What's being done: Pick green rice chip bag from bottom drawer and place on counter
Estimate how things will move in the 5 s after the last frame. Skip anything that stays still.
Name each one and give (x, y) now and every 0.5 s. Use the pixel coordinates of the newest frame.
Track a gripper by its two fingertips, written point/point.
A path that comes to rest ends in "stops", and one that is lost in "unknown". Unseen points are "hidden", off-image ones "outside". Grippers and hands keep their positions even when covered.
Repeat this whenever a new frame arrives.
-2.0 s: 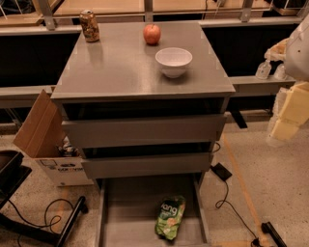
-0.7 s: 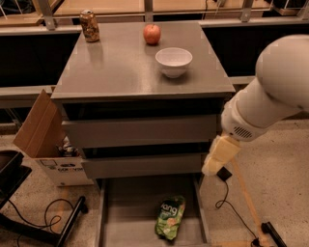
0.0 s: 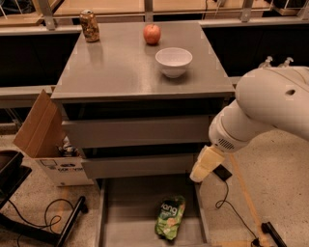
robot gripper: (194, 182)/(192, 172) (178, 195)/(176, 185) (163, 207)/(161, 198) (161, 208)/(160, 199) (161, 209)/(160, 200) (163, 210)/(162, 202) (165, 211)/(163, 203) (168, 213)/(165, 206) (170, 216)/(167, 208) (168, 219)/(165, 211) (167, 226)/(164, 216)

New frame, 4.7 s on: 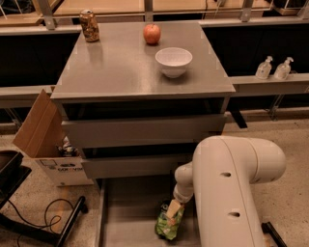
green rice chip bag: (170, 218) (170, 218) (170, 218) (170, 218) (168, 220) (166, 223) (168, 223) (169, 223) (172, 222) (175, 214) (180, 208)
robot gripper: (168, 221)/(165, 213) (166, 228)/(164, 217) (165, 230)/(163, 219) (164, 228)/(162, 218) (165, 224)/(164, 218) (168, 220)/(167, 218) (170, 219)/(169, 217) (172, 219)/(171, 217) (174, 217)/(173, 216) (177, 212)/(175, 210) (184, 208)/(182, 205)

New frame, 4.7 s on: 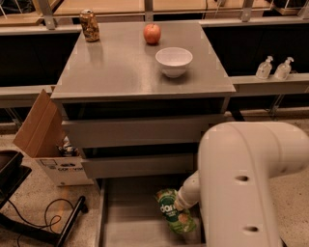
green rice chip bag: (175, 211) (183, 207) (191, 202) (195, 197) (194, 189) (189, 176) (178, 142) (164, 104) (148, 75) (133, 52) (115, 33)
robot gripper: (178, 210)/(176, 208) (187, 206)/(185, 204) (195, 202)/(194, 199) (201, 197)/(199, 194) (199, 189)/(197, 186) (195, 175)/(193, 172) (183, 141)/(182, 138) (169, 102)/(168, 99) (152, 73)/(151, 70) (136, 50)/(135, 48) (119, 31)/(117, 28)

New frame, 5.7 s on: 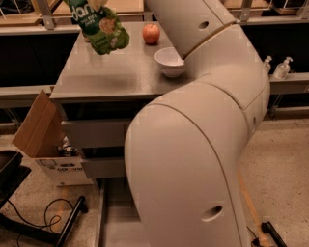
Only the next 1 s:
green rice chip bag: (92, 11) (97, 24) (102, 38)
robot gripper: (96, 11)/(95, 8) (95, 13)/(88, 9) (94, 14)/(81, 11)

